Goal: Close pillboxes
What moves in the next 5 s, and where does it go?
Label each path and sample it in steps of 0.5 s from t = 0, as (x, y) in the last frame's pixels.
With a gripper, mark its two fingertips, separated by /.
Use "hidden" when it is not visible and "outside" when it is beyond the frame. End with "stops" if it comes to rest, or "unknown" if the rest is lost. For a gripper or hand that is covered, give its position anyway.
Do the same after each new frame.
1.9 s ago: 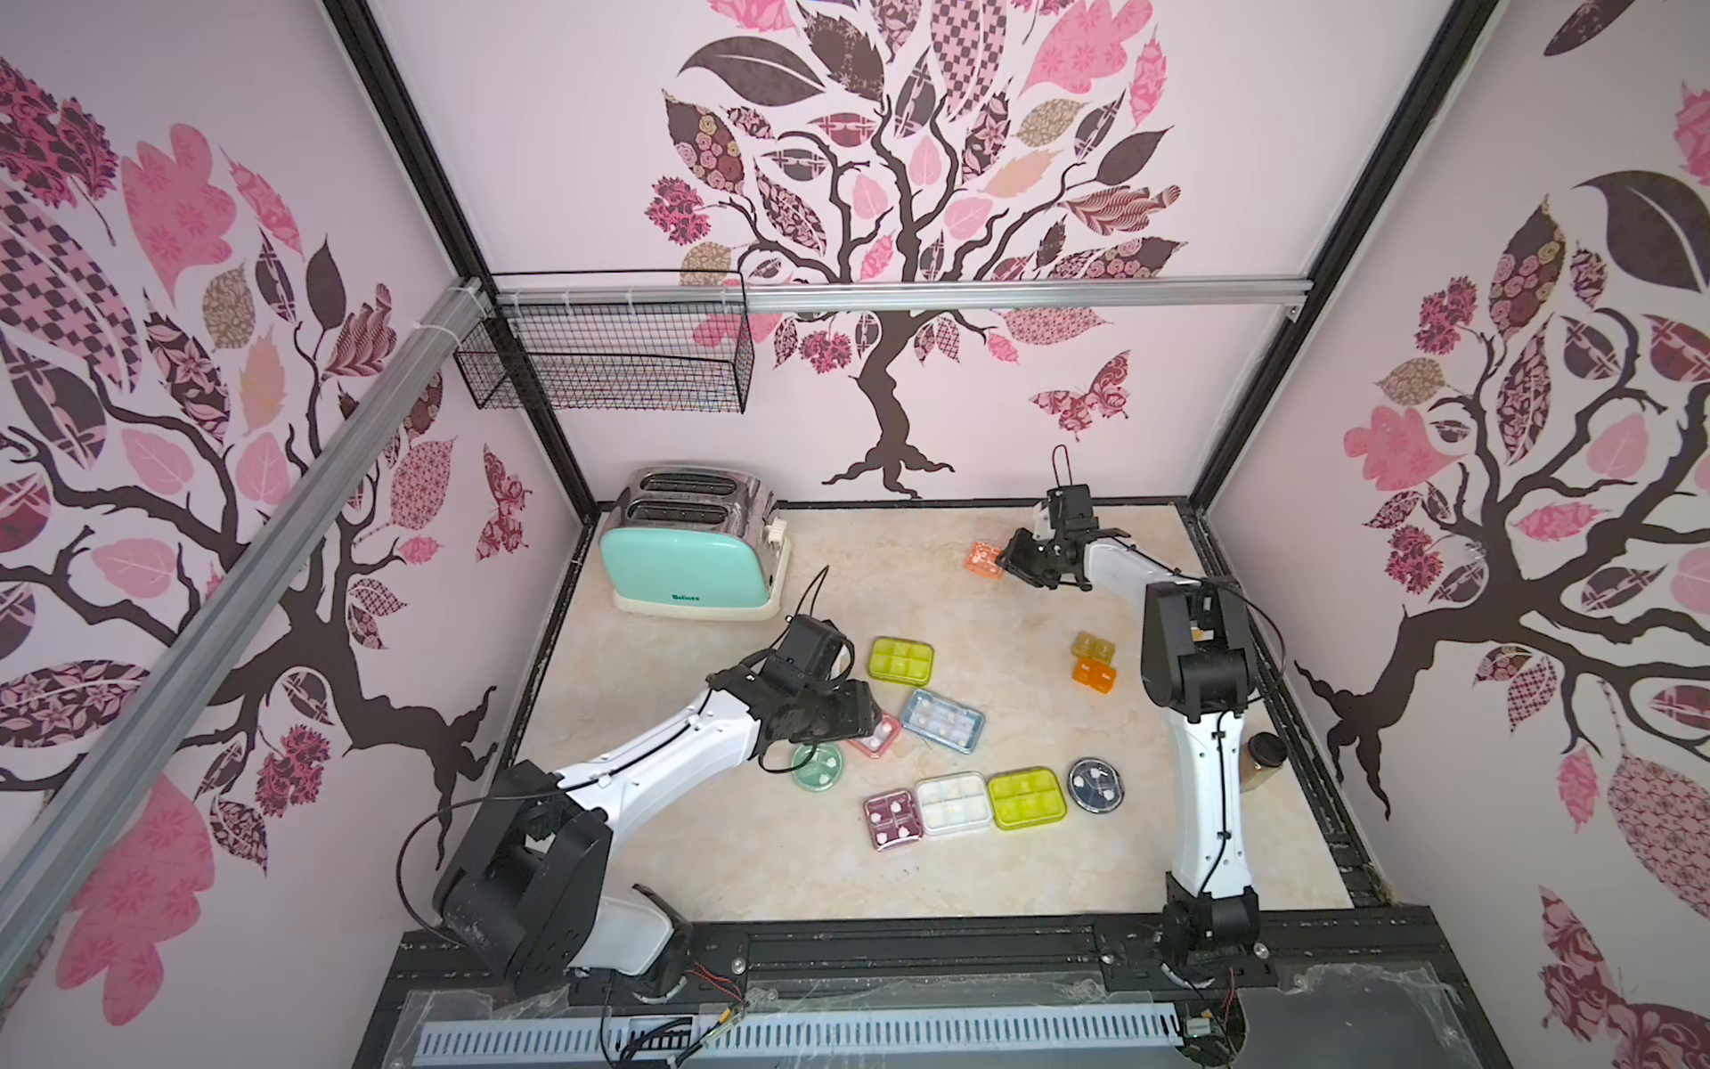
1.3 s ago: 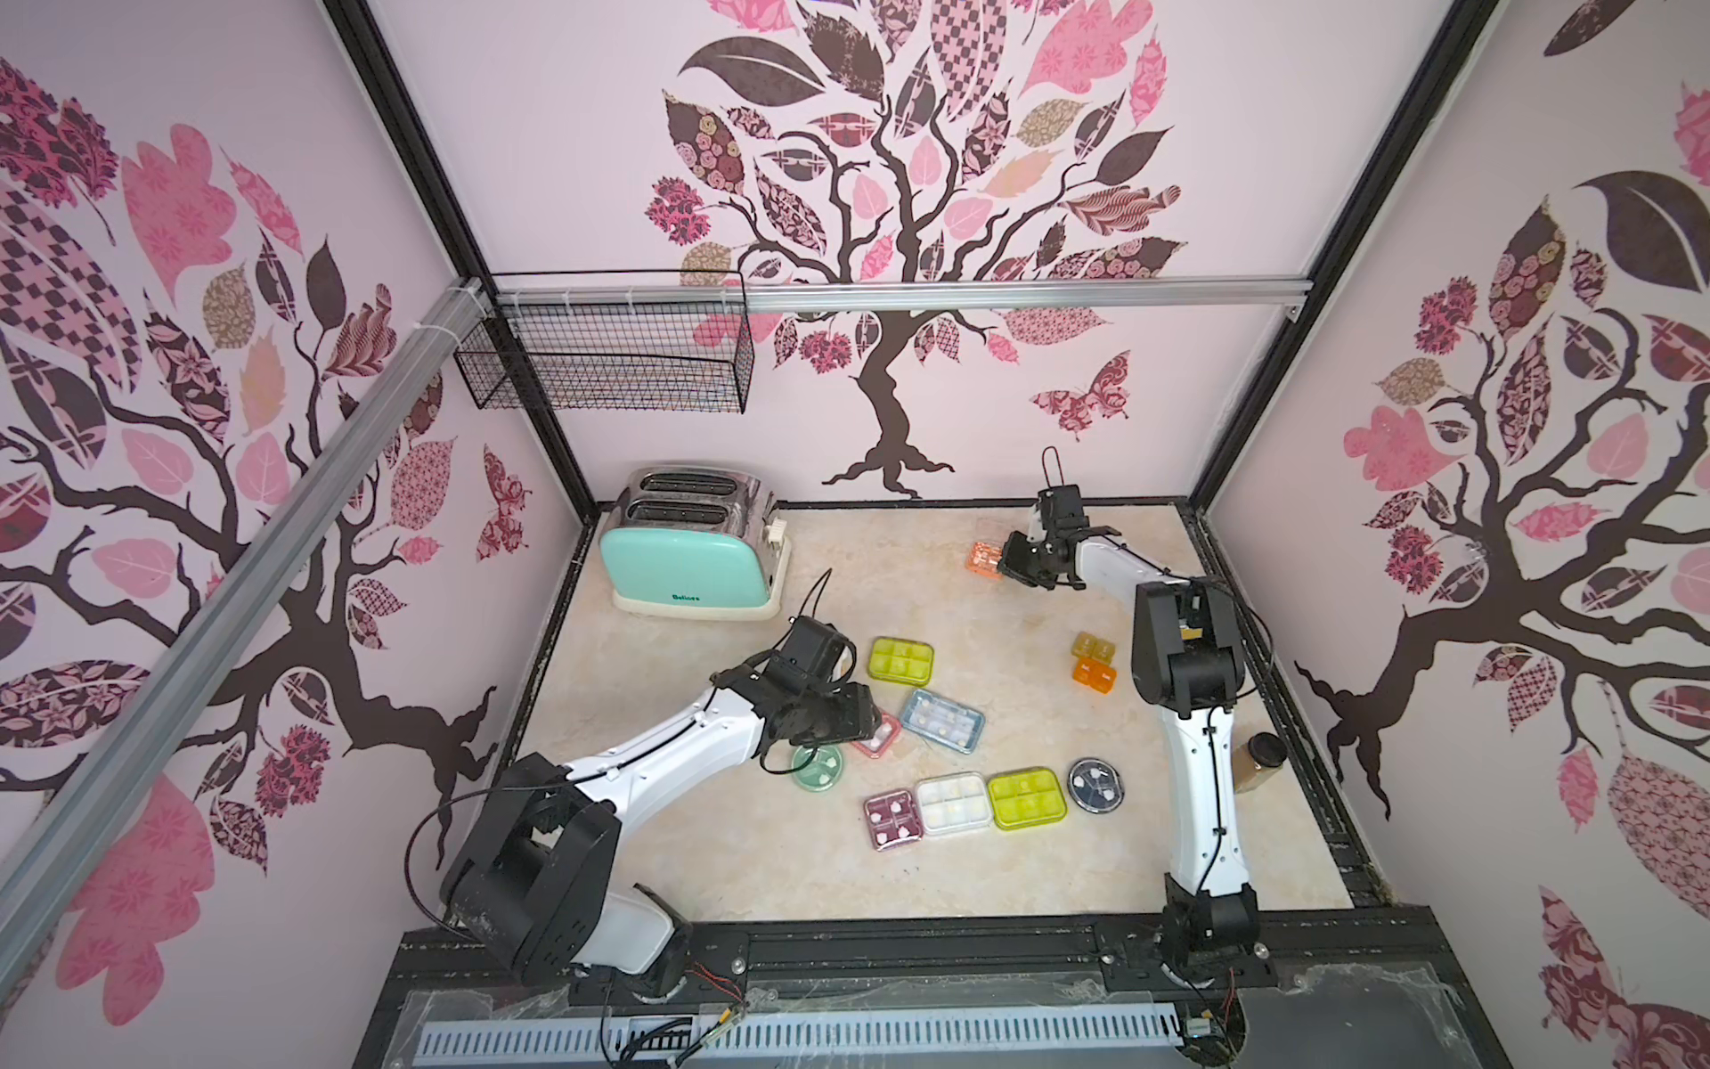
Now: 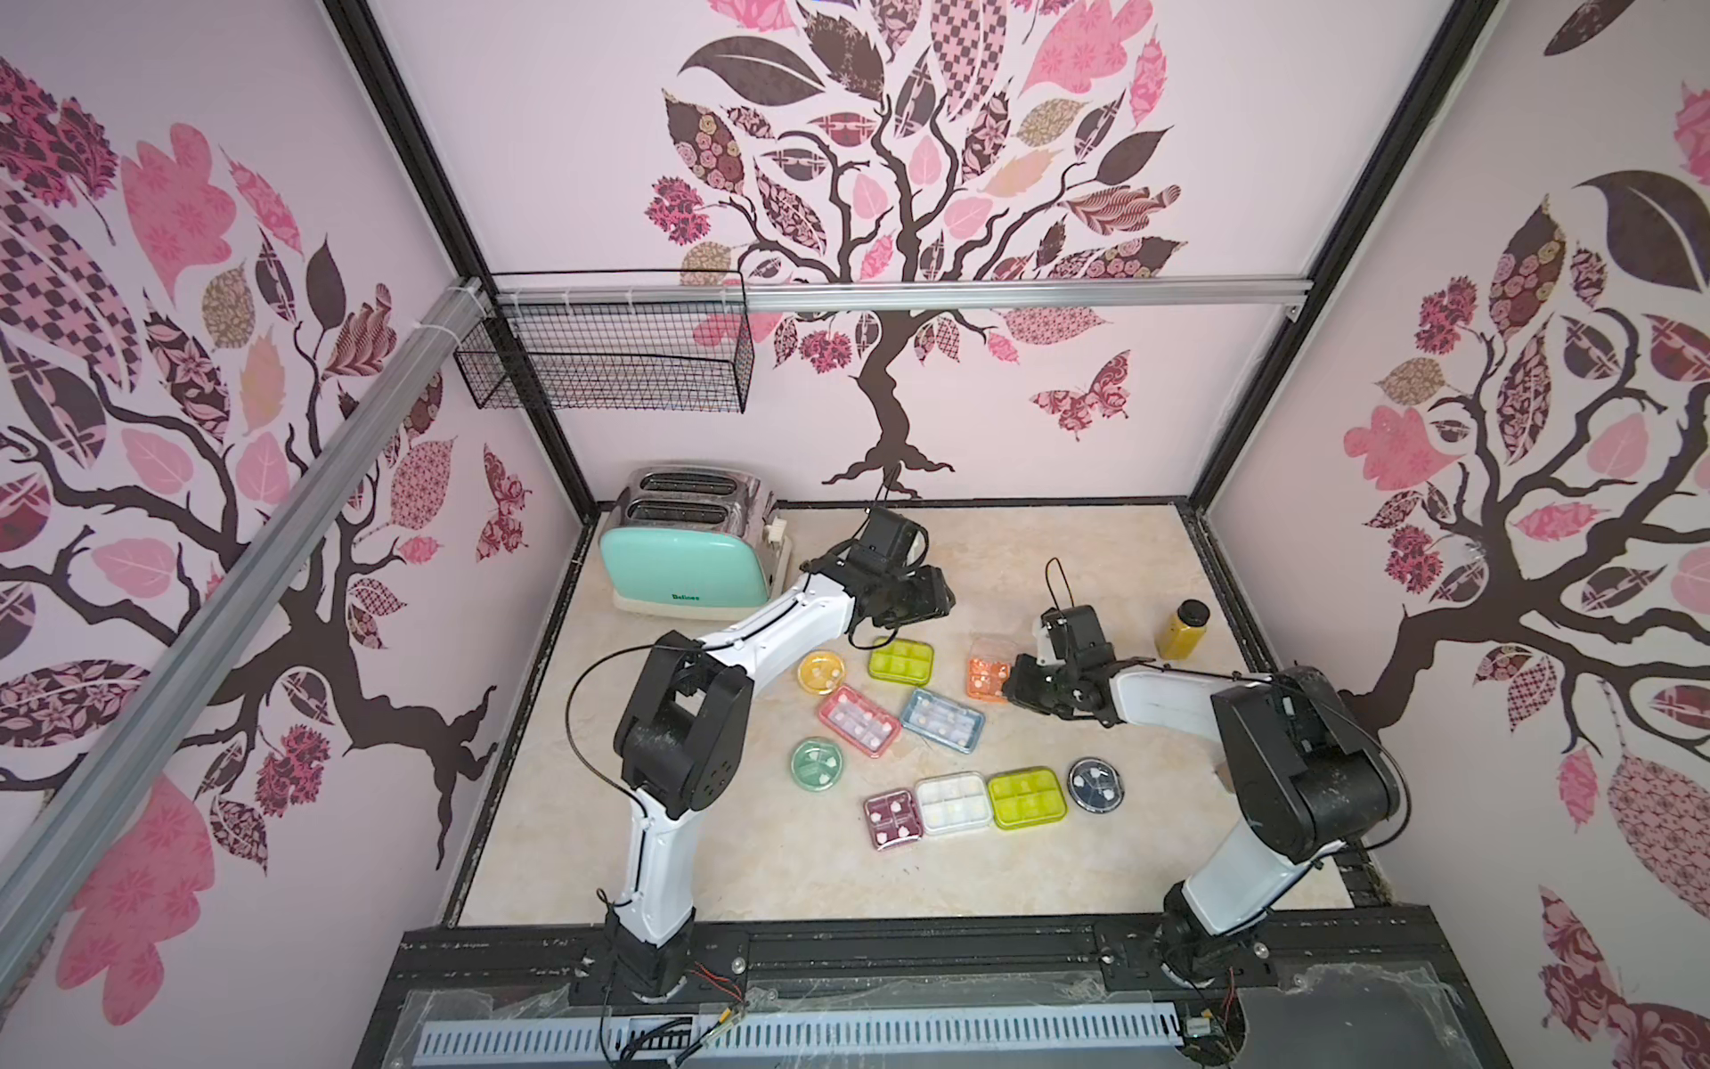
robot's left gripper: (920, 606)/(951, 598) (930, 604)/(958, 596) (957, 618)/(979, 614) (949, 635)/(969, 632) (949, 645)/(969, 643) (948, 654)/(968, 652) (944, 655)/(966, 654) (931, 625)/(953, 622) (961, 642)/(982, 641) (961, 653)/(980, 652) (965, 656)/(982, 654)
robot's right gripper: (1004, 687)/(1010, 689) (999, 672)/(1024, 680) (1011, 715)/(1027, 721) (1008, 712)/(1019, 716) (1005, 706)/(1012, 710) (999, 704)/(1007, 708) (998, 700)/(1009, 706) (995, 687)/(1013, 697) stops

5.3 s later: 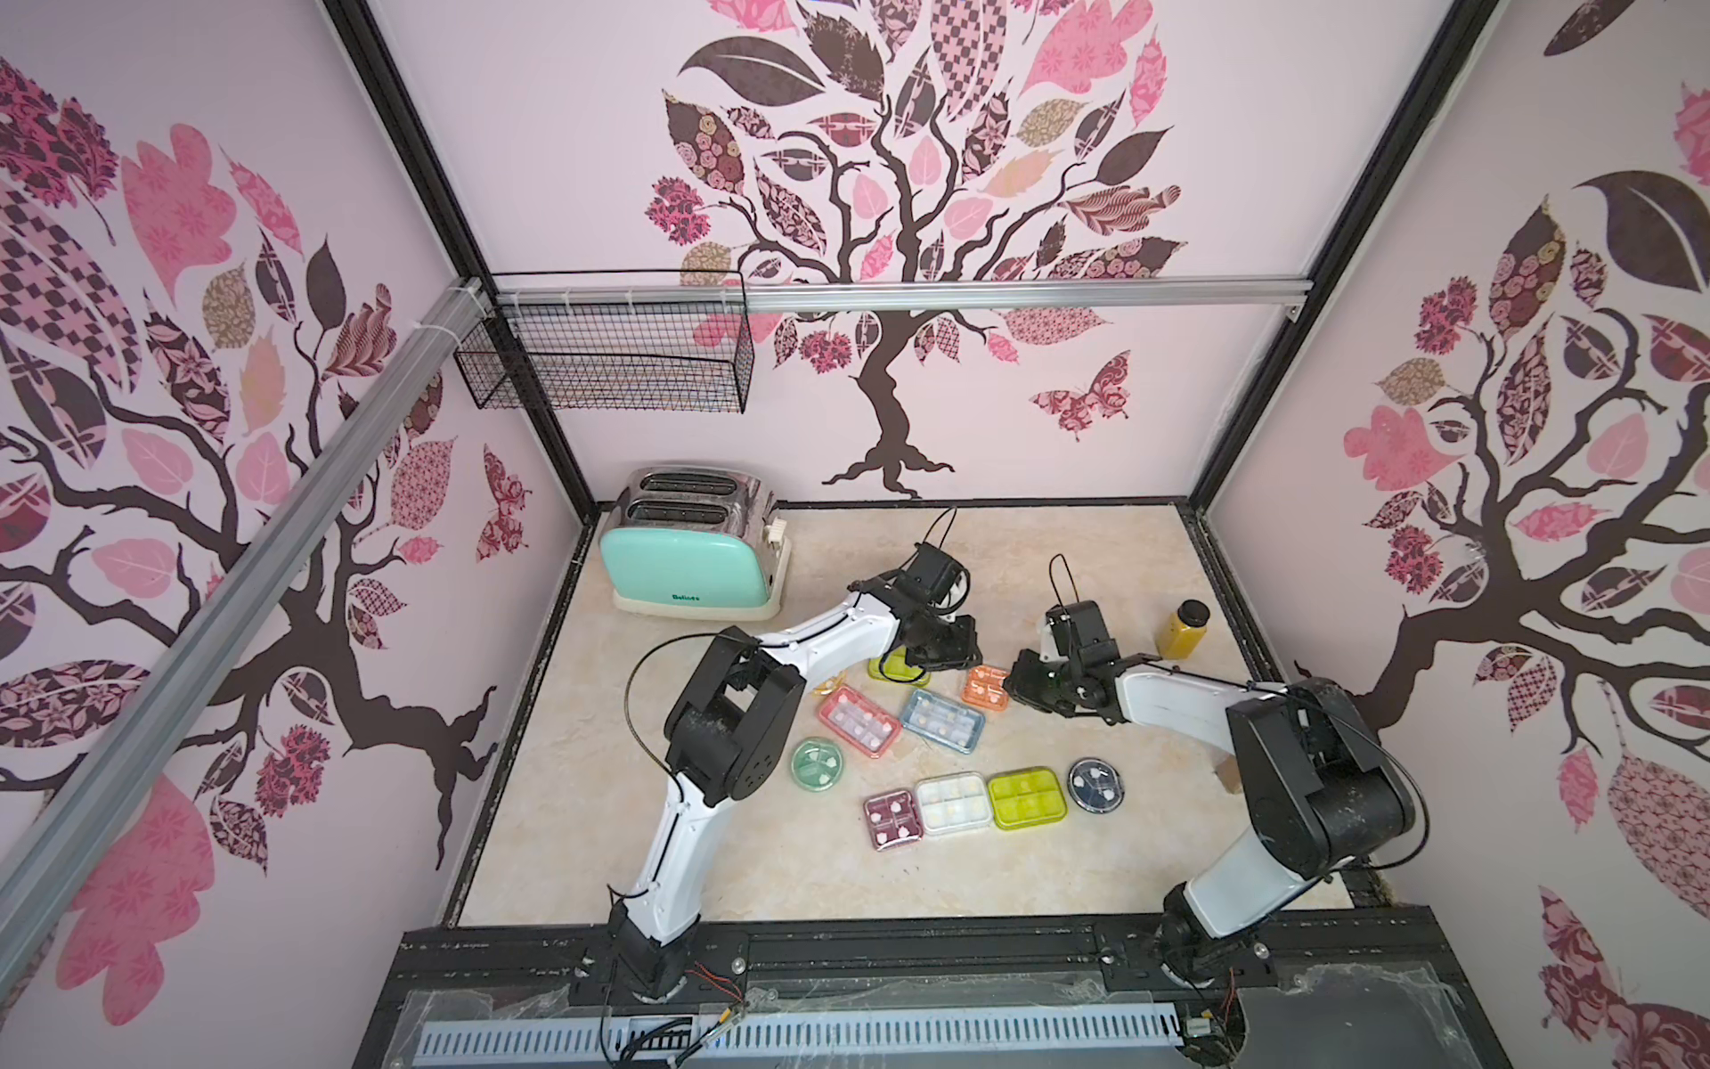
robot's left gripper: (964, 660)/(979, 659) (964, 657)/(981, 656) (963, 665)/(993, 662) (922, 630)/(950, 625) (912, 672)/(940, 668) (919, 677)/(946, 673) (929, 680)/(956, 677) stops
robot's right gripper: (1002, 684)/(1009, 687) (1000, 685)/(1009, 689) (996, 682)/(1008, 687) (982, 657)/(1016, 667) (960, 658)/(1014, 671) (966, 667)/(1014, 677) (974, 674)/(1015, 684) (984, 675)/(1030, 687) (985, 683)/(1040, 695) stops

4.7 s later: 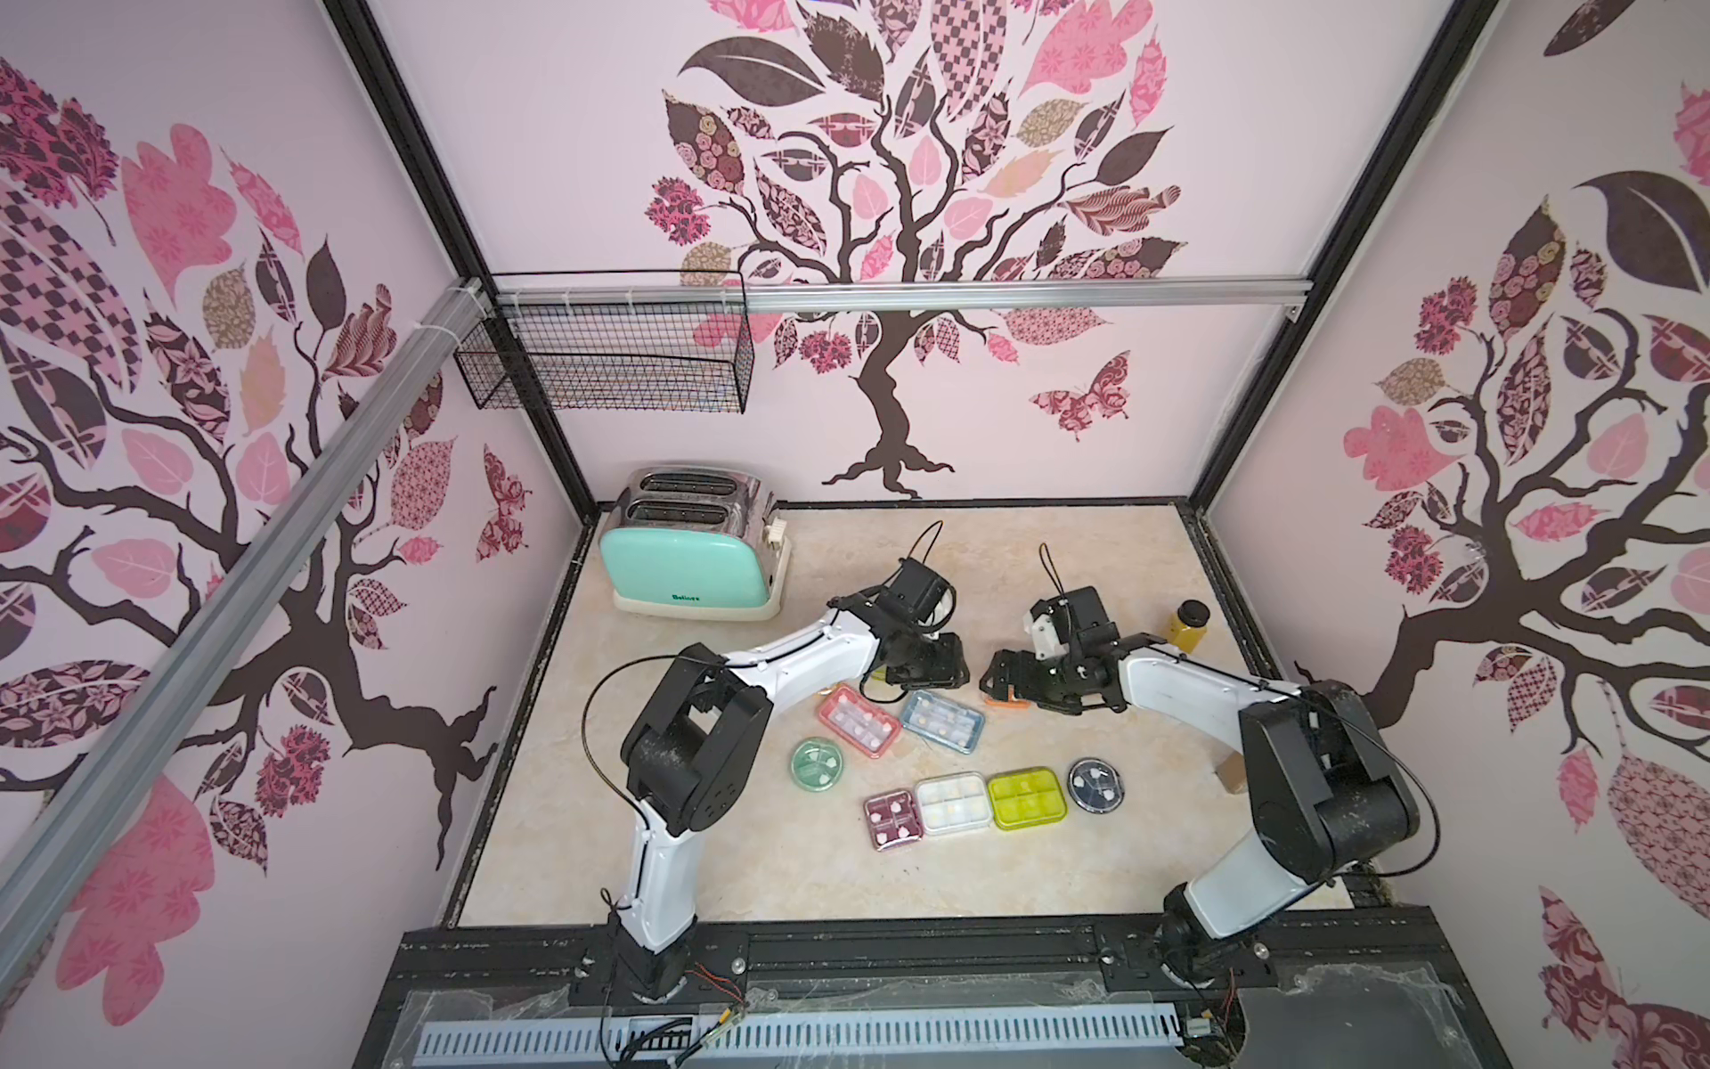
robot's left gripper: (940, 677)/(967, 676) (942, 676)/(967, 674) (943, 673)/(969, 672) (947, 664)/(973, 663) (945, 664)/(971, 664) (945, 664)/(971, 664) (945, 664)/(971, 664) (944, 666)/(970, 665) (939, 672)/(965, 671) (923, 669)/(949, 669) (703, 597)/(776, 600)
robot's right gripper: (982, 685)/(1032, 697) (982, 693)/(1030, 703) (979, 685)/(1031, 693) (980, 680)/(1032, 686) (982, 684)/(1030, 687) (984, 686)/(1024, 688) (988, 685)/(1018, 687) (992, 685)/(1019, 687) (994, 686)/(1017, 687) (990, 680)/(1027, 681) (1035, 637)/(1097, 634)

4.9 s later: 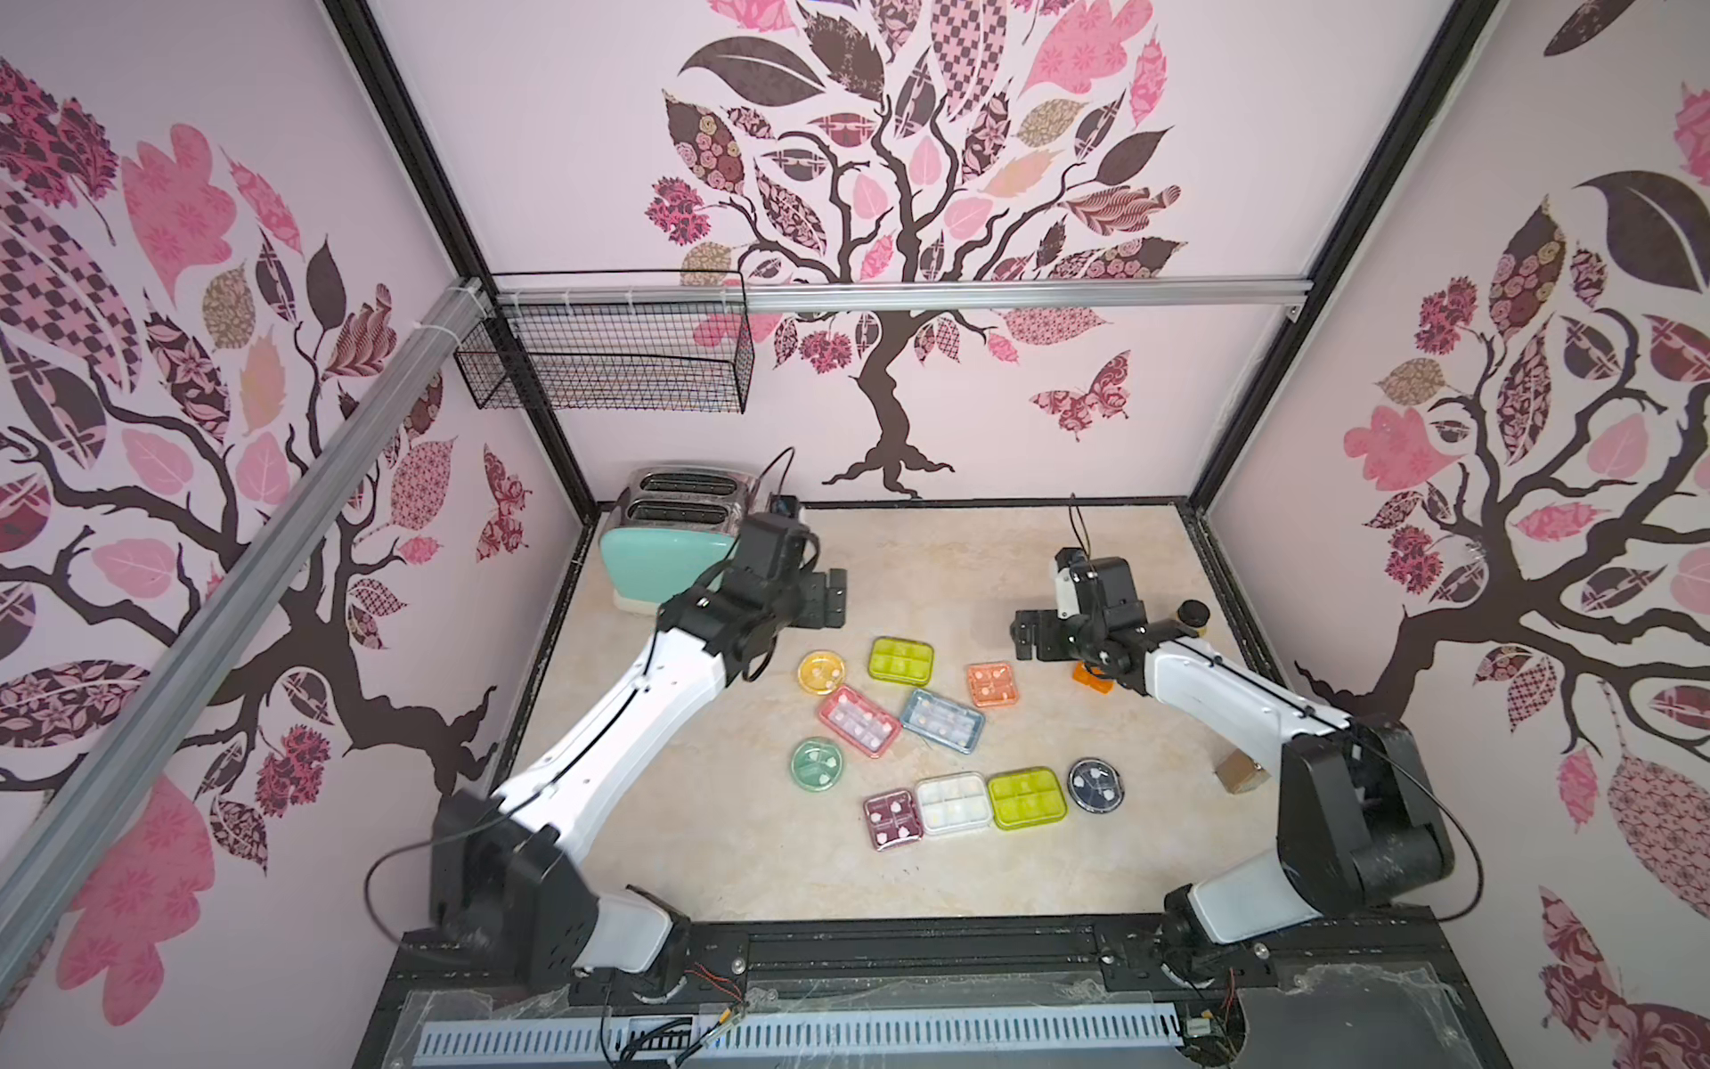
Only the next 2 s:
robot's left gripper: (764, 581)/(834, 586) (591, 663)/(661, 644) (612, 662)/(677, 642) (646, 640)/(709, 629) (645, 645)/(709, 634)
robot's right gripper: (1015, 630)/(1074, 628) (1065, 647)/(1130, 649) (1072, 632)/(1138, 635) (1090, 639)/(1154, 647) (1090, 637)/(1154, 645)

